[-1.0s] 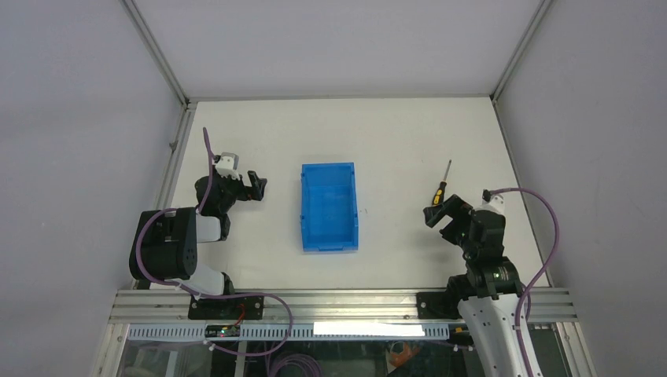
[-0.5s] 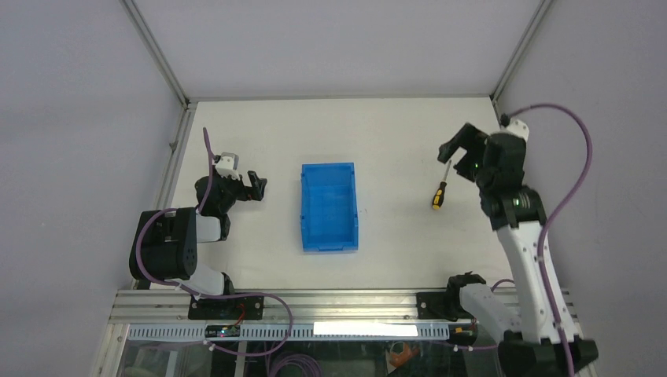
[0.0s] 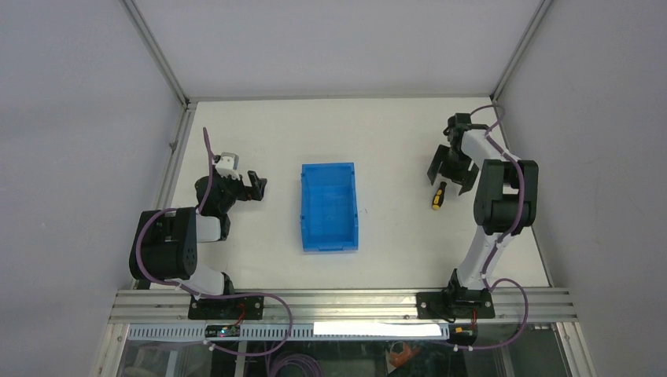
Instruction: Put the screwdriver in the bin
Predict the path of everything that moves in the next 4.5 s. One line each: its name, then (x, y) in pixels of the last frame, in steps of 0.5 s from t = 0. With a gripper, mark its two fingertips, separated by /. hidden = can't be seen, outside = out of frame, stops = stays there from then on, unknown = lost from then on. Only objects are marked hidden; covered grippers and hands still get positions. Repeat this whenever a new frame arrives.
black and yellow screwdriver: (443, 185) (444, 185) (459, 166) (396, 171) (328, 191) (328, 209) stops
robot's right gripper: (434, 184)/(459, 192) (444, 191)/(446, 192) (459, 168)/(463, 169) (368, 172)/(372, 172) (320, 190)/(324, 189) (329, 215)/(333, 214) (327, 214)/(337, 211) (318, 186)/(350, 177) (403, 176)/(434, 181) (410, 203)/(439, 211)

